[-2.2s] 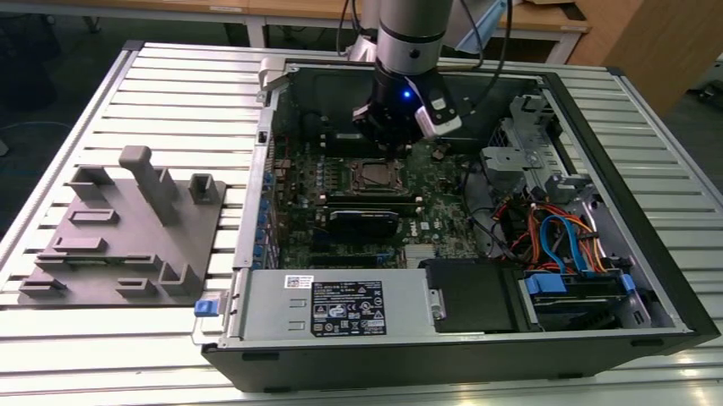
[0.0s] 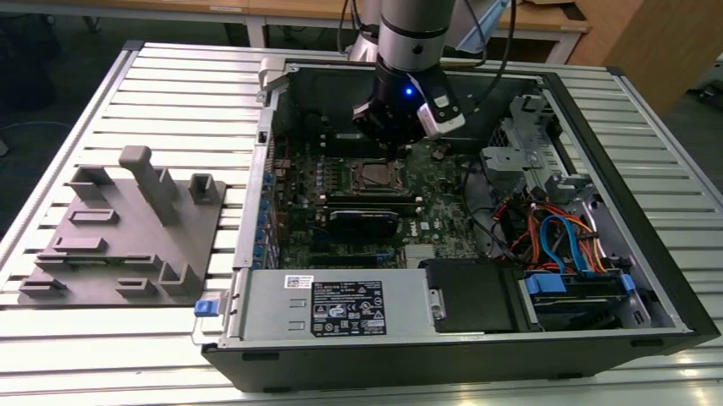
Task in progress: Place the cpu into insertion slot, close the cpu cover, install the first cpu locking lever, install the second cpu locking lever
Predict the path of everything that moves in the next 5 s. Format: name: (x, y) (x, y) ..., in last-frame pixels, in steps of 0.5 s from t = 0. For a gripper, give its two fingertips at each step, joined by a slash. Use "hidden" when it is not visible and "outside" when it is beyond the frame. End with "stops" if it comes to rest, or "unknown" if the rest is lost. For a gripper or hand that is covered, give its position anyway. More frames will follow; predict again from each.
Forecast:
gripper: (389, 166)/(389, 166) (389, 166)/(389, 166) (389, 169)/(389, 169) (389, 173)/(389, 173) (389, 178)/(389, 178) (385, 180)/(385, 180) (386, 185)/(386, 185) (385, 188)/(385, 188) (379, 189)/(379, 189) (373, 191)/(373, 191) (371, 195)/(371, 195)

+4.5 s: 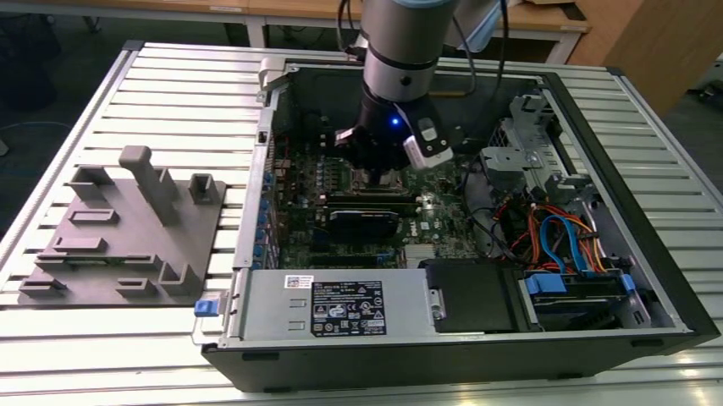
second cpu locking lever: (385, 180) (383, 182) (381, 183) (380, 184) (378, 185) (377, 186) stops
gripper: (373, 191)/(373, 191) (371, 195)/(371, 195) (367, 195)/(367, 195) (364, 197)/(364, 197) (362, 198)/(362, 198) (361, 200)/(361, 200) (359, 201)/(359, 201) (354, 202)/(354, 202) stops

